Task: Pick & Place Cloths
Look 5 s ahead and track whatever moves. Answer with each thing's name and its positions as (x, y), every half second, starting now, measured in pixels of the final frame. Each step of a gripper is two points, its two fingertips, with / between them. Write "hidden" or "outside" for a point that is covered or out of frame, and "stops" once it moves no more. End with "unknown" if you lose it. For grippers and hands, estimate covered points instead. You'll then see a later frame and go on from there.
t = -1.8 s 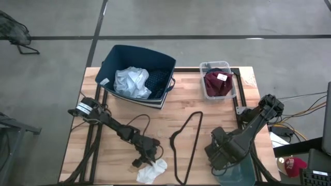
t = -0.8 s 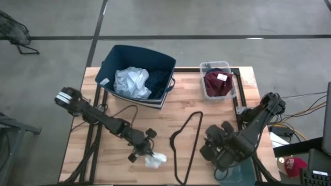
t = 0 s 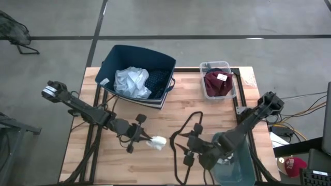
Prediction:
white sock: (157, 143) (160, 137) (160, 140) (160, 141) (163, 141) hidden hidden hidden hidden (218, 154) (218, 154)
robot's left gripper: (152, 139)/(152, 139) (154, 134)/(154, 134) (154, 135)/(154, 135) (154, 135)/(154, 135) (153, 133)/(152, 138) (151, 132)/(149, 140) (151, 132)/(149, 140) (151, 132)/(149, 140) (150, 132)/(149, 139) (151, 132)/(150, 138) (145, 138)/(145, 139)
robot's right gripper: (176, 143)/(179, 135) (172, 143)/(175, 131) (163, 143)/(166, 132) (155, 143)/(156, 138) (167, 135)/(167, 135) (203, 146)/(203, 146) (223, 159)/(224, 159) (227, 151)/(230, 149) (218, 153)/(225, 147) (193, 136)/(197, 132) (164, 127)/(164, 127)

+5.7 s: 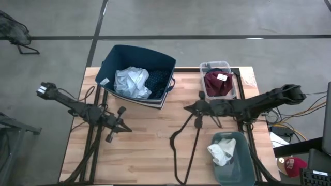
robot's left gripper: (131, 130)/(131, 131) (127, 127)/(127, 127) (123, 124)/(123, 124) (124, 123)/(124, 123) (125, 123)/(125, 124) (129, 119)/(129, 119) (130, 109)/(130, 109) stops
robot's right gripper: (183, 108)/(183, 108) (196, 107)/(196, 107) (205, 106)/(205, 106) (209, 108)/(209, 108) stops

